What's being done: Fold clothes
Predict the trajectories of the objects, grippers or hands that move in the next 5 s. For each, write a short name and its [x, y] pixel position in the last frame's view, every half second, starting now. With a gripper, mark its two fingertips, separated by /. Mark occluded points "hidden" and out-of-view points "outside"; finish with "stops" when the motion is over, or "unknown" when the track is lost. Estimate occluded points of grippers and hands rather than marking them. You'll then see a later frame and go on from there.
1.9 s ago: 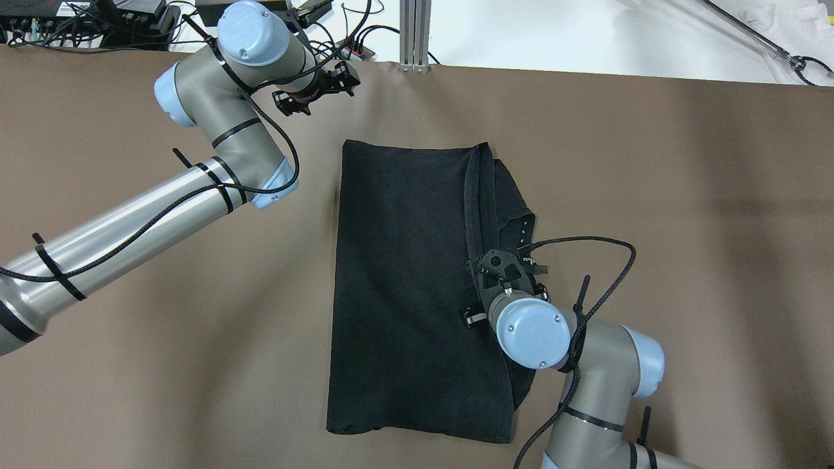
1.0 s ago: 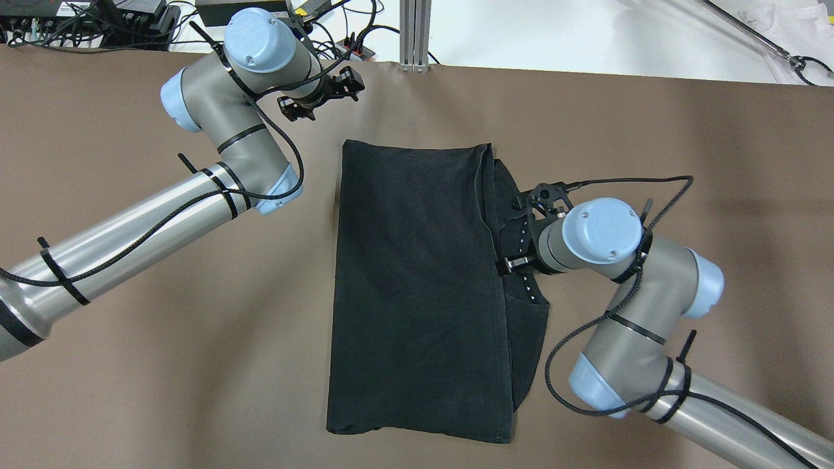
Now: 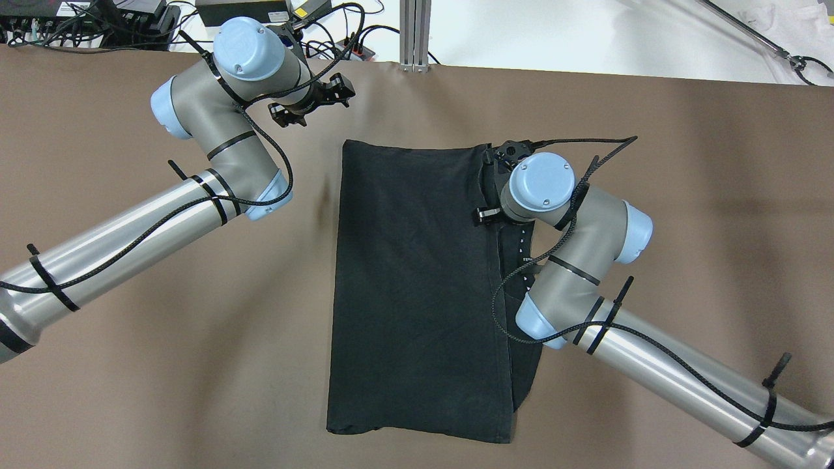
robot's left gripper: [306, 120]/[345, 103] [303, 122]/[342, 104] [306, 121]/[345, 102] [307, 117]/[346, 98] [310, 118]/[350, 99] [315, 125]/[355, 106] [315, 126]/[355, 107] [315, 126]/[355, 108] [317, 129]/[357, 111] [317, 129]/[357, 110] [323, 134]/[362, 114]
robot's right gripper: [489, 220]/[530, 210] [511, 214]/[553, 204] [488, 265]/[532, 279] [494, 353]/[532, 378] [500, 406]/[524, 422] [506, 408]/[520, 418] [510, 402]/[519, 408] [508, 394]/[508, 395] [506, 394]/[515, 399] [501, 394]/[524, 408] [506, 397]/[519, 406]

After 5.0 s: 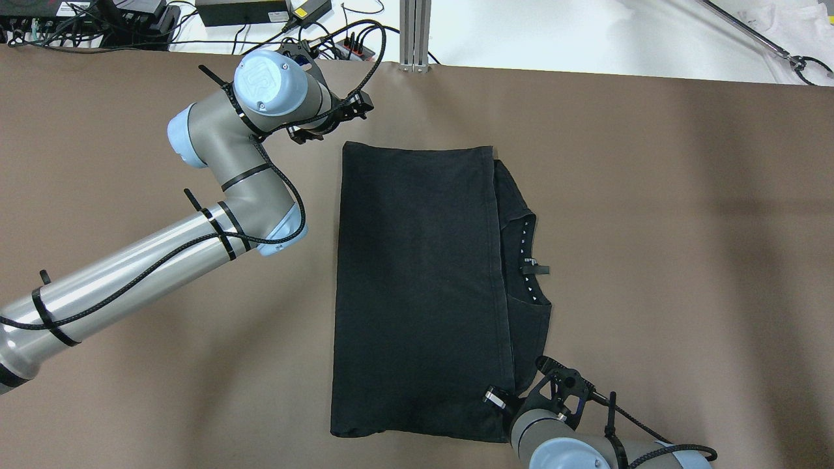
black T-shirt: [431, 292] [429, 295] [428, 306] [427, 307] [429, 307] [429, 307] [429, 307] [431, 279] [432, 251] [441, 231] [451, 210]
robot's left gripper: [323, 134]/[362, 115] [324, 143]/[363, 123] [298, 270]/[335, 246] [294, 387]/[328, 364] [303, 424]/[329, 406] [300, 439]/[321, 424] [318, 432]/[319, 431] [312, 399]/[313, 398] [339, 237]/[340, 236] [359, 128]/[359, 127] [340, 119]/[353, 102]
robot's right gripper: [507, 398]/[518, 405] [500, 400]/[502, 401] [493, 417]/[495, 419] [493, 420]/[495, 421] [493, 420]/[494, 421] [492, 420]/[494, 421] [491, 419]/[493, 420] [486, 405]/[488, 407] [496, 290]/[498, 292] [503, 194]/[504, 195] [517, 139]/[535, 147]

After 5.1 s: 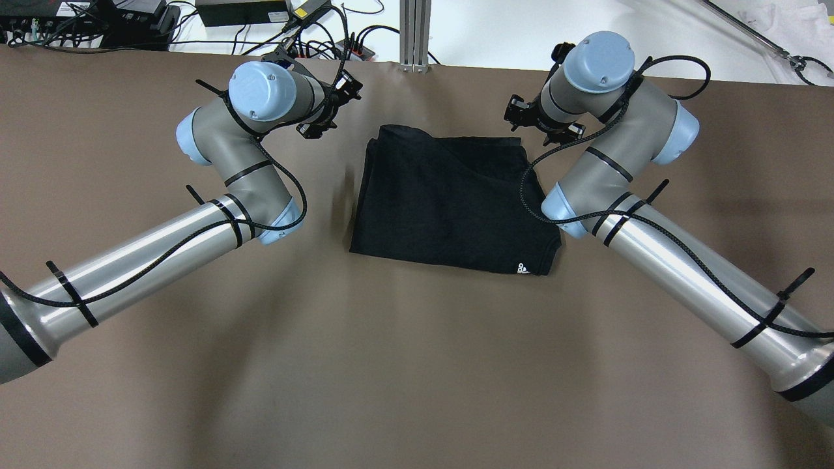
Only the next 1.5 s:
robot's left gripper: [336, 120]/[355, 98] [313, 113]/[347, 89] [166, 70]/[210, 74] outside/[25, 75]
robot's right gripper: [516, 130]/[541, 141] [539, 124]/[580, 134] [643, 126]/[687, 116] [774, 116]/[823, 93]

